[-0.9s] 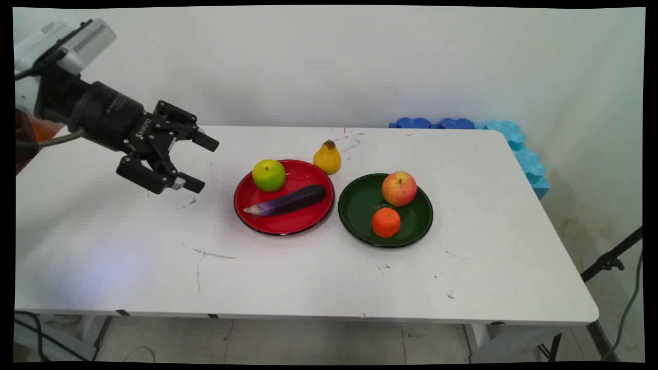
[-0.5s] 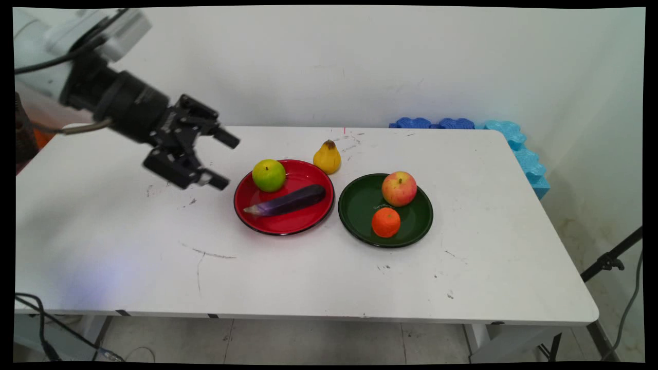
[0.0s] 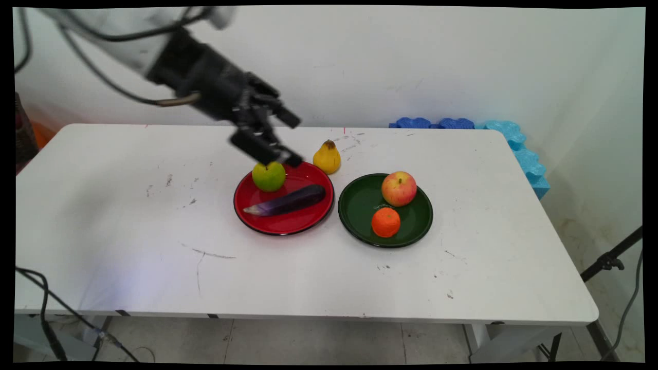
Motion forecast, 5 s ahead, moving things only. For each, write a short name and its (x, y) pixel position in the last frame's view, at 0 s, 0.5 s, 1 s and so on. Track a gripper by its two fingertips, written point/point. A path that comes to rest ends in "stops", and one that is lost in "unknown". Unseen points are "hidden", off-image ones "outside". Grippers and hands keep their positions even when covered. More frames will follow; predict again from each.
orange tangerine: (386, 222) (386, 222) (386, 222) (386, 222) (386, 222) (386, 223) (386, 224) (390, 221) (389, 209) (365, 213) (345, 224)
robot gripper: (299, 163)/(298, 123) (359, 176)/(351, 136) (379, 203)/(371, 167) (385, 226)/(381, 194) (390, 233)/(386, 202) (393, 237)/(389, 208) (396, 238)/(391, 210) (396, 227)/(394, 209) (395, 216)/(394, 197) (369, 221)/(370, 200) (348, 233)/(351, 211)

